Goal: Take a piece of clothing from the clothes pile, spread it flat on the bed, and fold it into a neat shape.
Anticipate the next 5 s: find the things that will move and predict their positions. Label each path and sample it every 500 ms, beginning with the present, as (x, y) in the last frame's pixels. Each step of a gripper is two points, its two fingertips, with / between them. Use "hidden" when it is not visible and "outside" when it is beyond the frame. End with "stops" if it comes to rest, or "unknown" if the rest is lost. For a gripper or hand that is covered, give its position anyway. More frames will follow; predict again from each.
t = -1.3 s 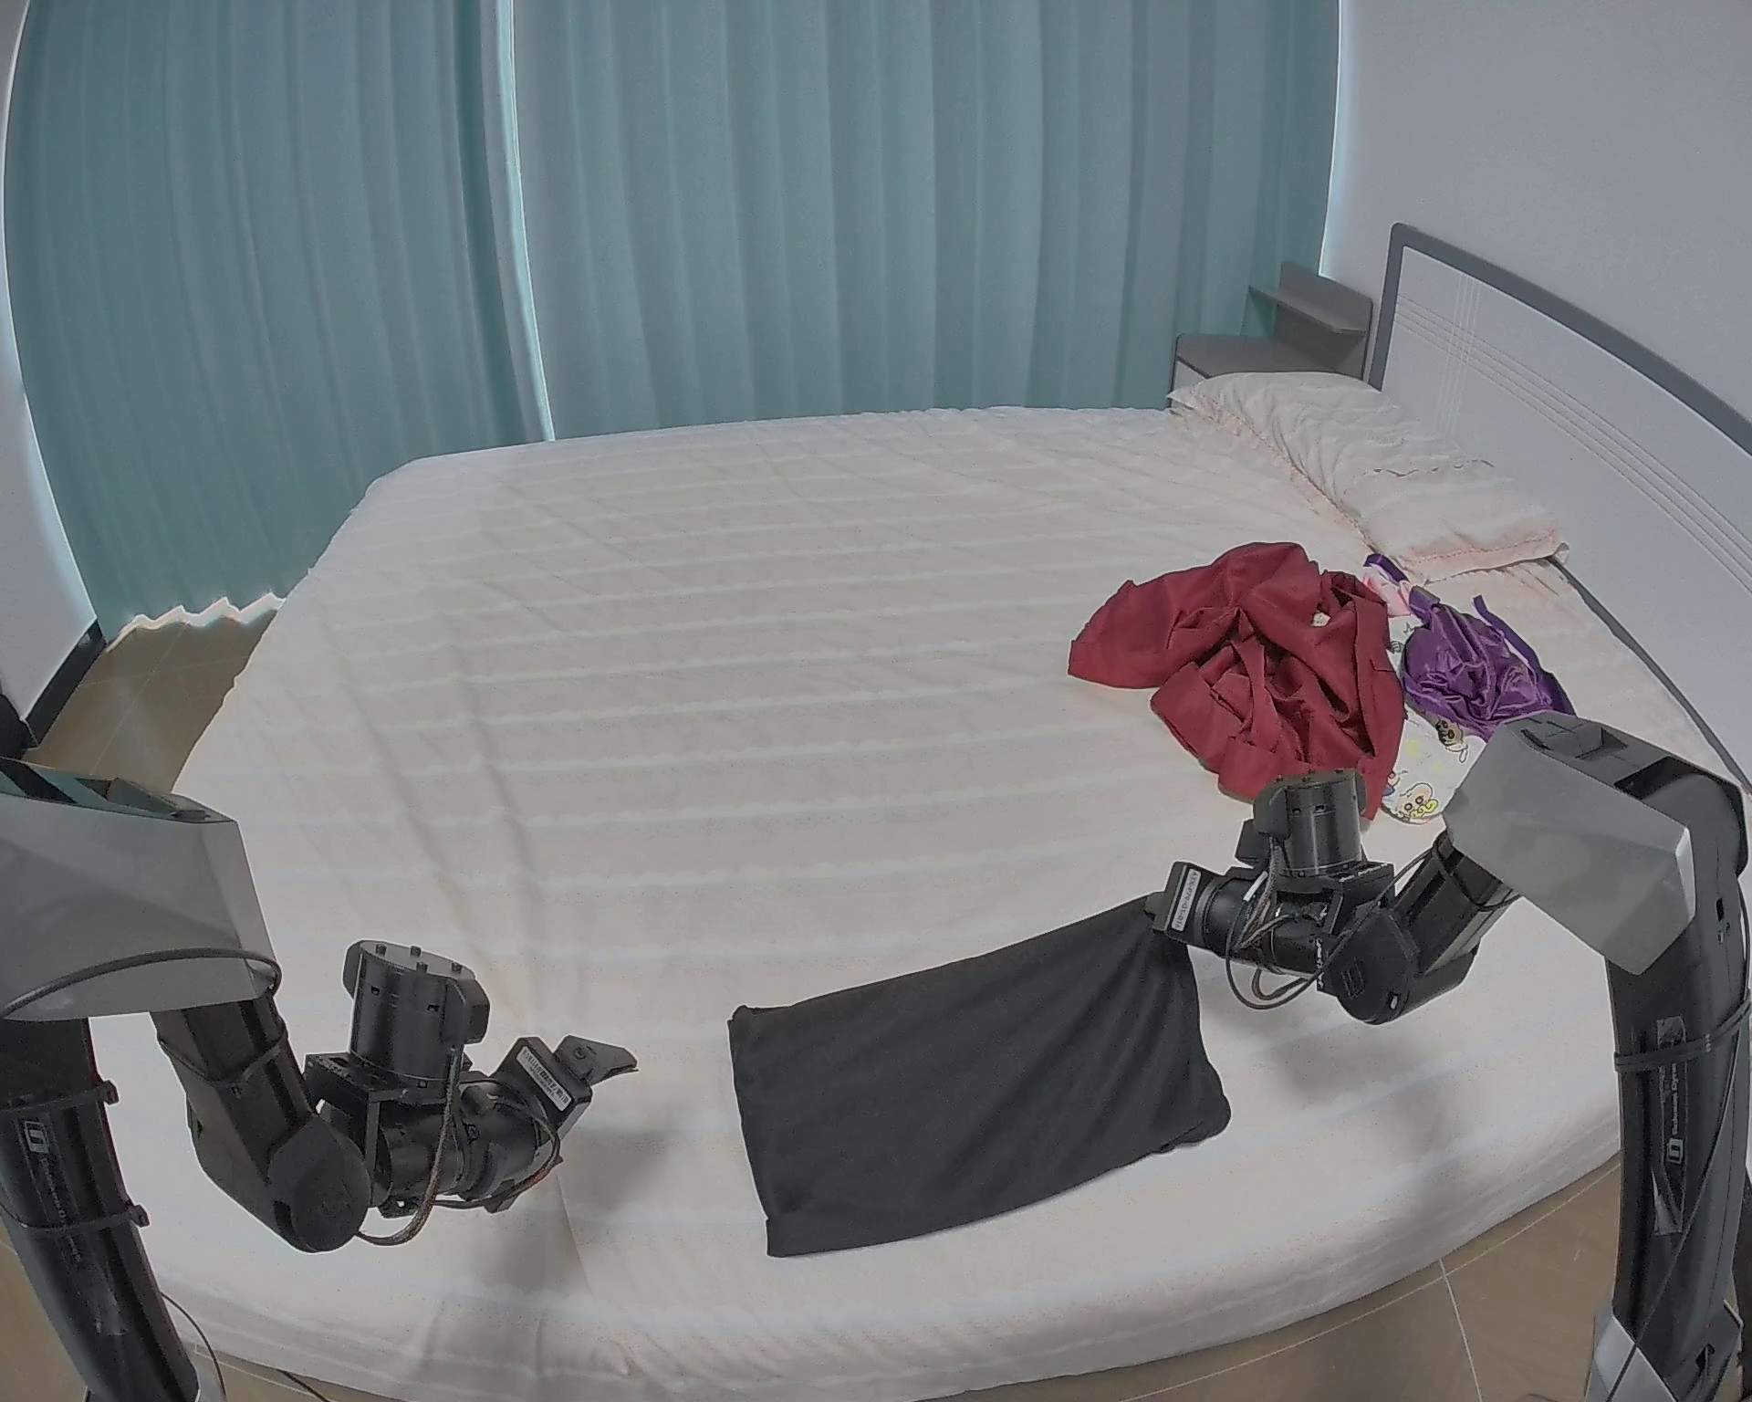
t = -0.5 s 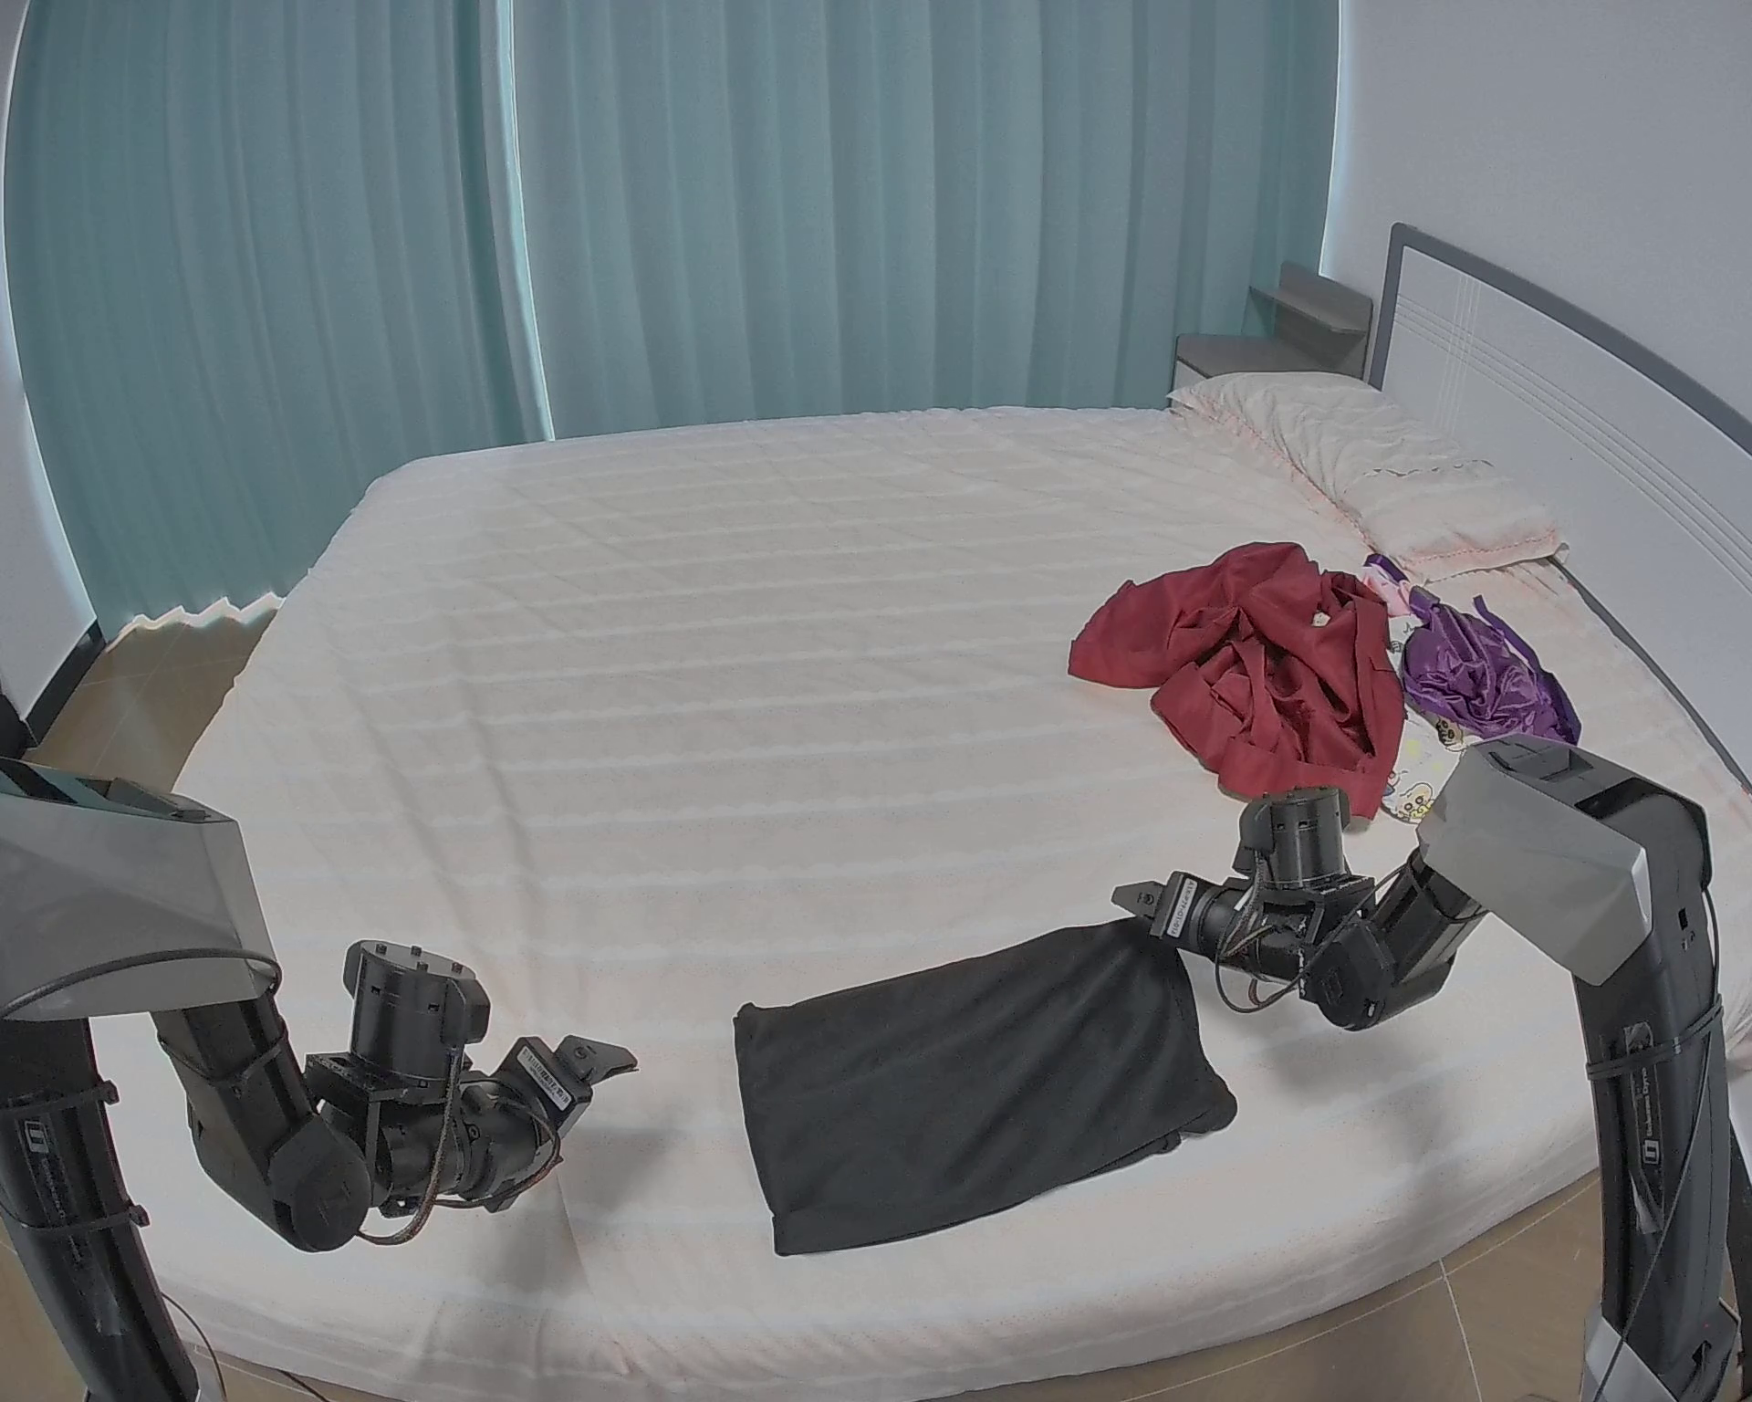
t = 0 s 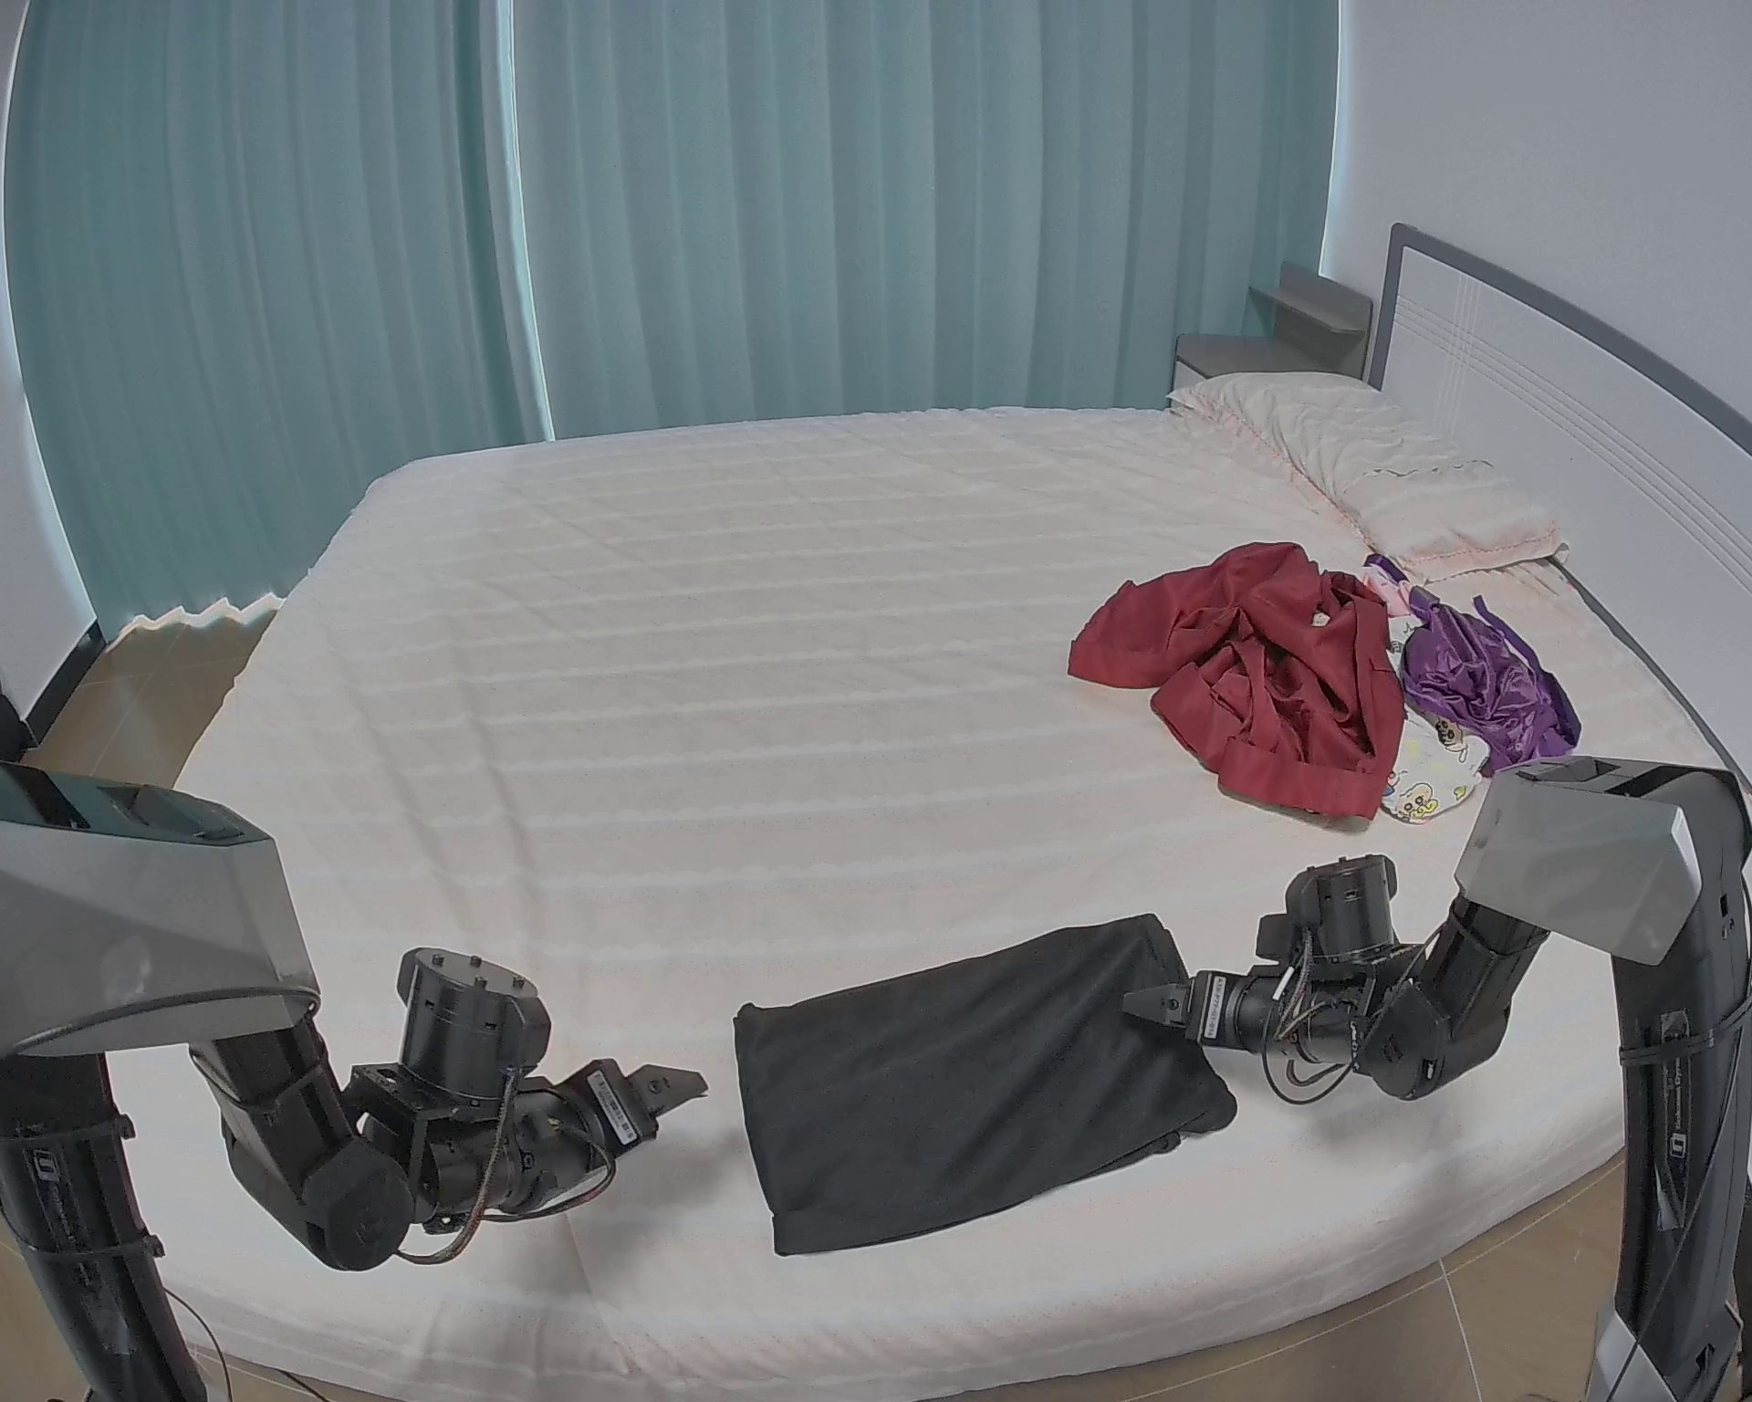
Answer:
robot's left gripper: (595, 1147)/(695, 1083) (674, 1118)/(796, 1104) (725, 1111)/(845, 1100) (792, 1108)/(866, 1102) (812, 1095)/(822, 1092) (822, 1071)/(833, 1068) (842, 1059)/(854, 1056) (848, 1056)/(859, 1053) (849, 1055)/(861, 1052) (830, 1076)/(851, 1070) (731, 1075)/(848, 1033)
robot's right gripper: (1131, 998)/(1221, 1012) (1100, 1034)/(1189, 1033) (1058, 1062)/(1147, 1053) (1069, 1060)/(1105, 1056) (1090, 1048)/(1098, 1048) (1117, 1036)/(1124, 1036) (1127, 1021)/(1134, 1022) (1136, 1011)/(1143, 1012) (1144, 1014)/(1152, 1015) (1130, 1023)/(1154, 1025) (1115, 996)/(1200, 1003)

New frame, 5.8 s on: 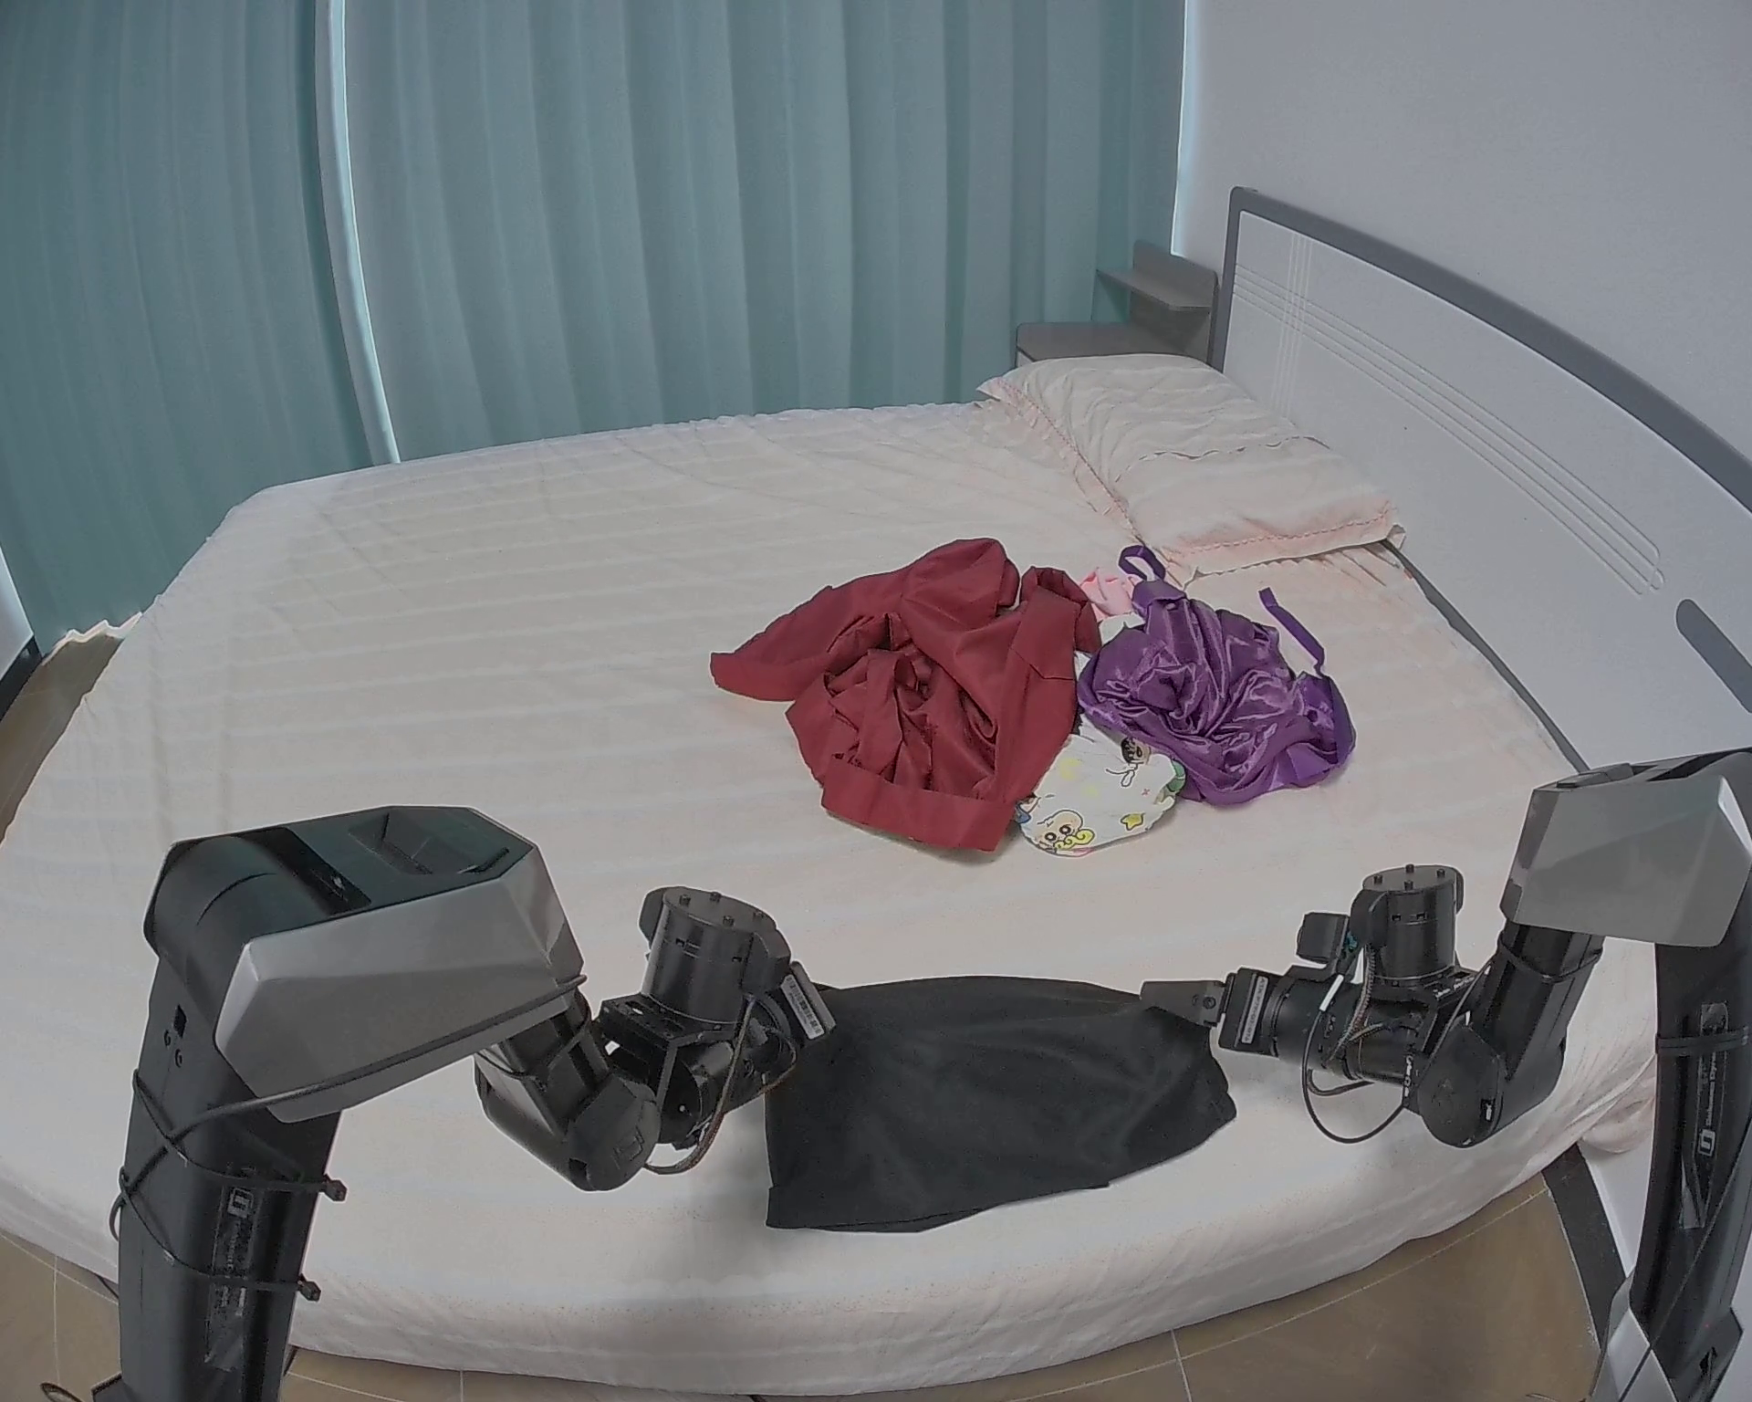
robot's left gripper: (779, 1002)/(788, 997) (772, 991)/(780, 986) (760, 990)/(768, 986) (715, 1036)/(799, 997) (689, 1059)/(794, 1008) (688, 1059)/(794, 1008) (688, 1058)/(794, 1008) (685, 1060)/(792, 1010) (687, 1066)/(794, 1016) (695, 1047)/(800, 995) (779, 1042)/(885, 984)
robot's right gripper: (1147, 984)/(1228, 1002) (1147, 1113)/(1216, 1098) (1217, 1173)/(1221, 1172) (1198, 1162)/(1274, 1133) (1180, 1074)/(1265, 1071) (1173, 990)/(1258, 1025) (1112, 991)/(1197, 1034) (1149, 979)/(1154, 982) (1158, 938)/(1163, 941) (1142, 904)/(1222, 953) (1154, 912)/(1234, 960)

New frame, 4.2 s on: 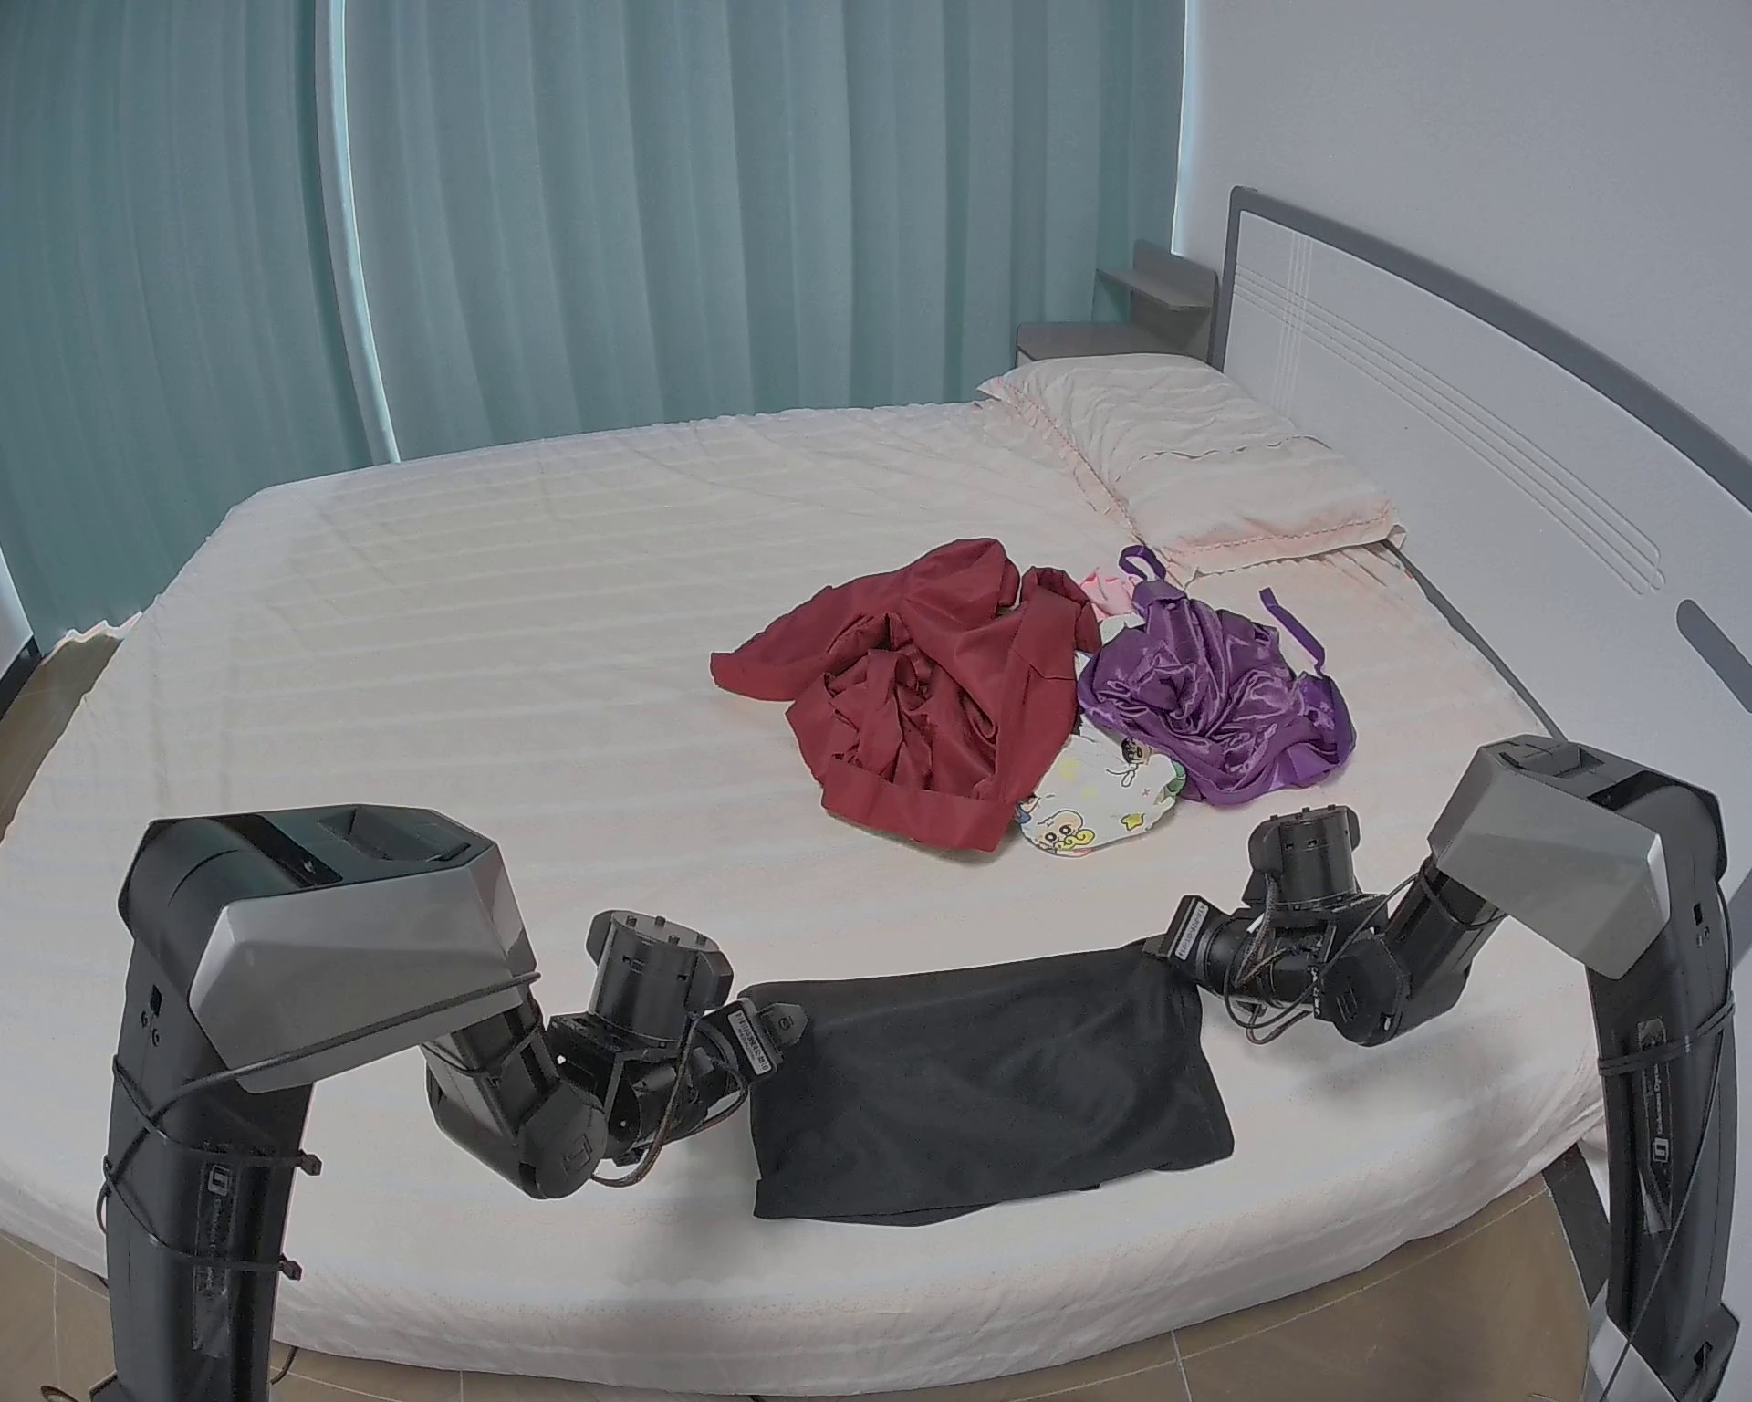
robot's left gripper: (688, 1065)/(795, 1016) (741, 1020)/(843, 959) (758, 1051)/(866, 1000) (695, 982)/(812, 938) (785, 1040)/(895, 992) (745, 1052)/(854, 1008) (628, 954)/(739, 899) (381, 876)/(499, 814) (194, 931)/(299, 874) (85, 1053)/(183, 1027) outside/(84, 1142)
robot's right gripper: (1152, 943)/(1167, 952) (1154, 901)/(1233, 951) (1154, 913)/(1234, 961) (1151, 913)/(1232, 961) (1147, 919)/(1230, 964) (1169, 908)/(1251, 954) (1259, 890)/(1343, 937) (1419, 875)/(1507, 904) (1522, 945)/(1607, 964) (1613, 1098)/(1689, 1082) (1654, 1164)/(1744, 1111)

